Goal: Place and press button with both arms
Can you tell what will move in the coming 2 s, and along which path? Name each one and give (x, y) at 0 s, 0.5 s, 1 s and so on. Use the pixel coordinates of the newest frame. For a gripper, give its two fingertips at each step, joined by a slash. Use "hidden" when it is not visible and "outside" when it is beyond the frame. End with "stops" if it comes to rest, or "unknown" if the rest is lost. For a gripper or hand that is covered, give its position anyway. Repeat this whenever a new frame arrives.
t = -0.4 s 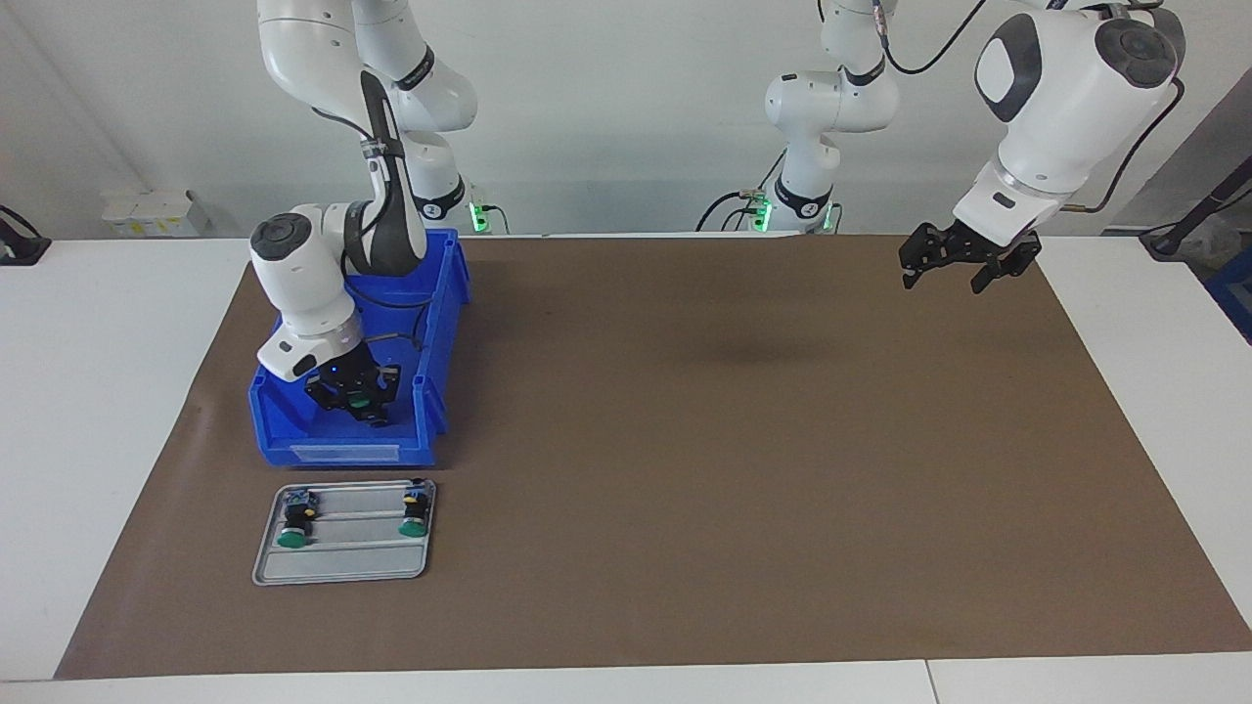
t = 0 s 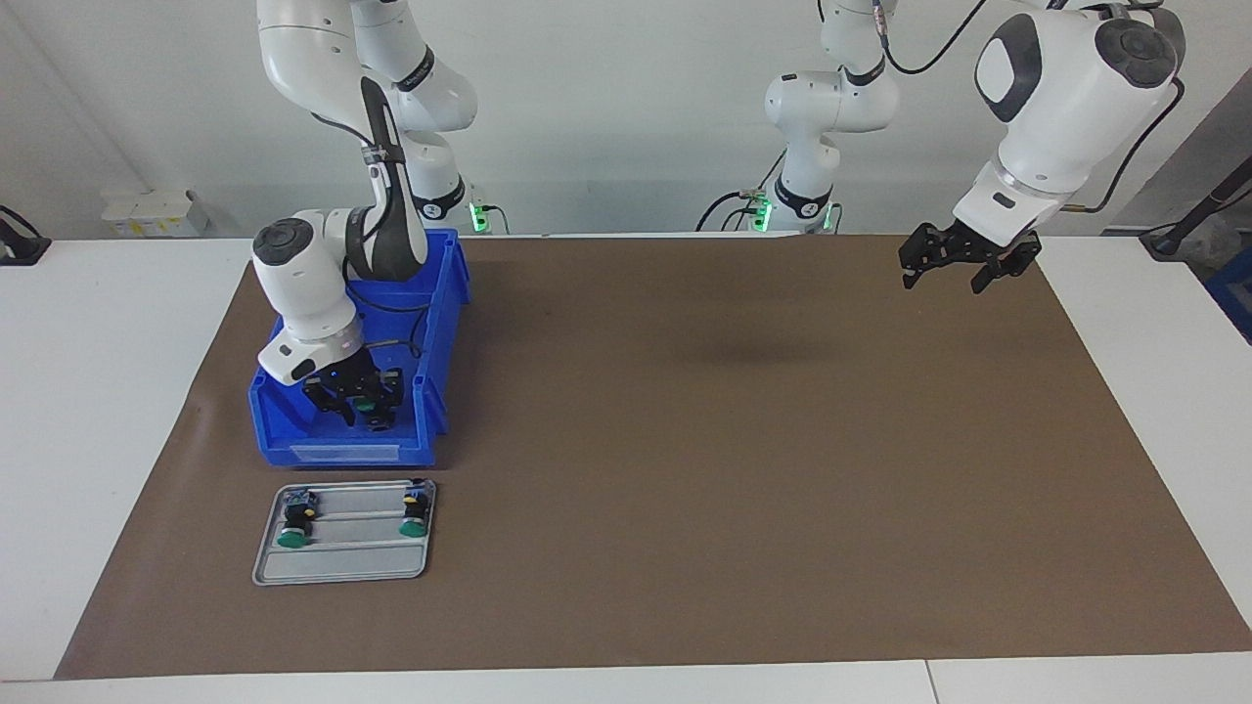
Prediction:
robot's right gripper: (354, 421)/(390, 418) (326, 372)/(384, 372) (289, 298)/(354, 302) (284, 267)/(353, 272) (306, 270)/(376, 275)

